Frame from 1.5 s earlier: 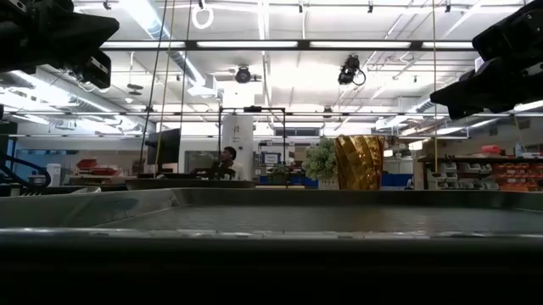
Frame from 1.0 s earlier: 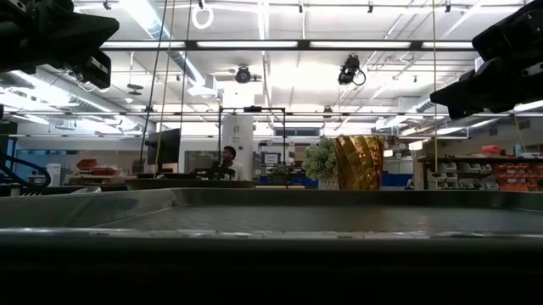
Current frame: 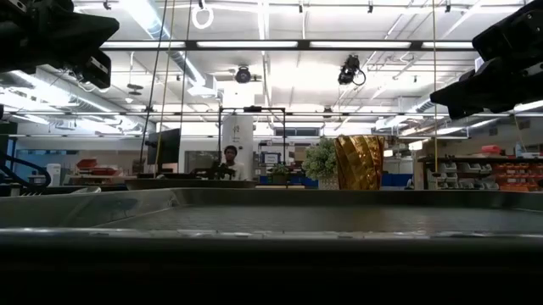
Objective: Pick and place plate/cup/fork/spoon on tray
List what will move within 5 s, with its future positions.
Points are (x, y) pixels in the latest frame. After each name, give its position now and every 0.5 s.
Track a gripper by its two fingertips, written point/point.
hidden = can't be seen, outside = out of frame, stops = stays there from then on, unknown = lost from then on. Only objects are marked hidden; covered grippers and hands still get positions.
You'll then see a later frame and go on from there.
robot's left gripper: (117, 27)/(117, 27) (117, 27)/(117, 27) (115, 2)/(115, 2) (127, 5)/(127, 5) (154, 45)/(154, 45) (186, 66)/(186, 66) (237, 85)/(238, 84) (287, 112)/(295, 103) (326, 127)/(339, 118) (327, 138)/(341, 131) (334, 128)/(348, 121)
robot's right gripper: (432, 99)/(431, 99) (432, 99)/(431, 99) (432, 99)/(431, 99) (423, 82)/(422, 83) (423, 23)/(423, 24) (425, 18)/(425, 19) (410, 62)/(410, 63) (412, 96)/(413, 96) (411, 119)/(411, 120) stops

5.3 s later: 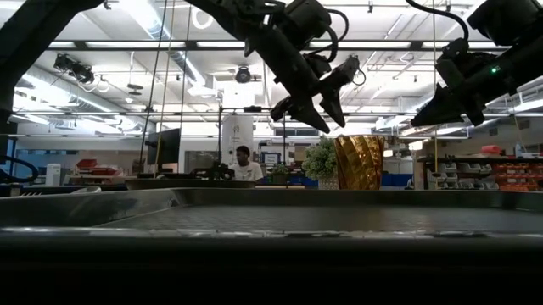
amber faceted cup: (360, 164) (360, 164) (357, 164) (356, 164) (356, 162) (374, 145) (406, 145) (433, 143) (428, 155) (428, 155) (448, 156)
robot's left gripper: (330, 130)/(344, 125) (324, 135)/(338, 130) (329, 148)/(343, 143) (330, 147)/(343, 143) (337, 143)/(338, 143) (358, 122)/(359, 122) (402, 98)/(402, 98) (401, 121)/(402, 121) (400, 105)/(416, 96) (362, 115)/(372, 111) (393, 171)/(406, 171)

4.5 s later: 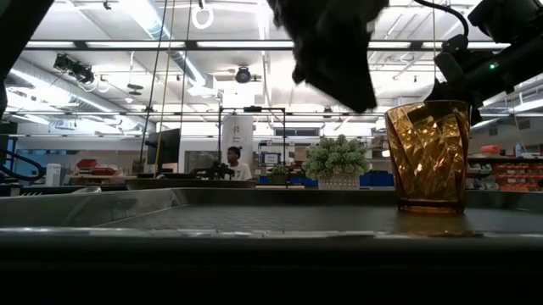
amber faceted cup: (428, 155) (448, 156) (468, 156) (484, 157) stops
robot's left gripper: (362, 115)/(372, 111) (393, 171)/(406, 171) (426, 177)/(443, 177) (435, 163)/(452, 162) (379, 150)/(388, 156) (337, 133)/(339, 143) (335, 143)/(336, 151) (301, 122)/(300, 124) (260, 93)/(259, 93) (216, 68)/(215, 67) (179, 52)/(178, 50)
robot's right gripper: (407, 119)/(408, 119) (407, 119)/(407, 119) (405, 118)/(405, 119) (404, 118)/(405, 119) (395, 107)/(395, 107) (389, 61)/(389, 61) (368, 61)/(369, 61) (334, 57)/(334, 57) (299, 63)/(299, 63) (276, 60)/(276, 61) (260, 59)/(260, 59)

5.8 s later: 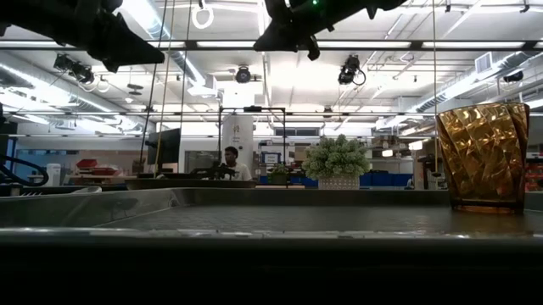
dark round plate: (192, 186) (192, 186) (192, 186) (192, 186) (192, 186) (191, 186) (190, 186) (190, 185) (191, 185) (202, 170) (220, 141)
robot's left gripper: (165, 60)/(165, 58) (173, 93)/(174, 91) (167, 135)/(171, 134) (144, 164)/(155, 162) (143, 174)/(156, 172) (137, 187)/(150, 185) (134, 188)/(141, 187) (140, 187)/(140, 187) (146, 185)/(146, 185) (163, 164)/(163, 164) (185, 141)/(186, 141)
robot's right gripper: (257, 45)/(257, 45) (256, 50)/(256, 51) (262, 70)/(262, 70) (263, 78)/(263, 78) (255, 66)/(255, 66) (253, 60)/(253, 60) (250, 55)/(251, 56) (250, 55)/(250, 56) (250, 56)/(251, 56) (259, 62)/(259, 62) (285, 46)/(285, 46)

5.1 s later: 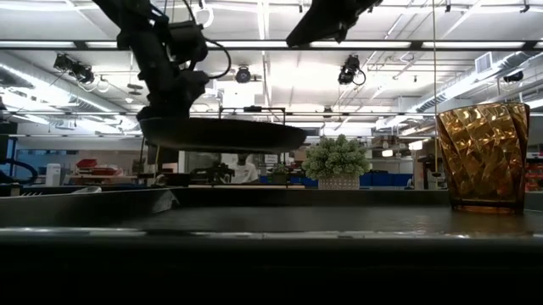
dark round plate: (223, 136) (248, 124) (300, 158) (389, 197) (442, 197) (472, 195) (479, 197) (479, 197) (496, 197) (512, 197) (512, 197)
robot's left gripper: (188, 141)/(188, 141) (204, 136)/(205, 136) (229, 165)/(230, 164) (278, 178)/(278, 178) (318, 178)/(319, 178) (340, 173)/(342, 171) (320, 157)/(332, 150) (271, 172)/(272, 166) (321, 184)/(329, 176) (244, 176)/(243, 176) (124, 138)/(122, 139)
robot's right gripper: (289, 43)/(289, 43) (312, 39)/(312, 39) (347, 23)/(346, 24) (356, 13)/(356, 13) (358, 7)/(358, 7) (357, 5)/(357, 5) (358, 3)/(358, 3) (356, 1)/(356, 1) outside outside outside

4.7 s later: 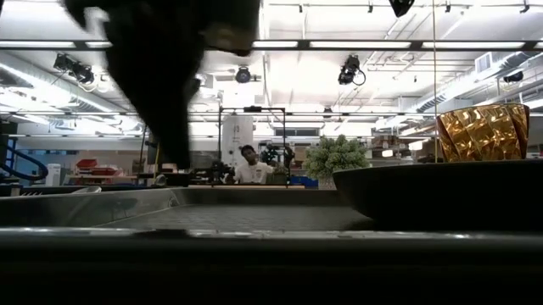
reddish-orange spoon: hidden hidden hidden hidden hidden hidden hidden hidden hidden (119, 139) (222, 178)
robot's left gripper: (184, 168)/(182, 168) (107, 103)/(107, 103) outside outside outside outside outside outside (6, 177)/(8, 176) (177, 144)/(180, 142) (258, 169)/(260, 167)

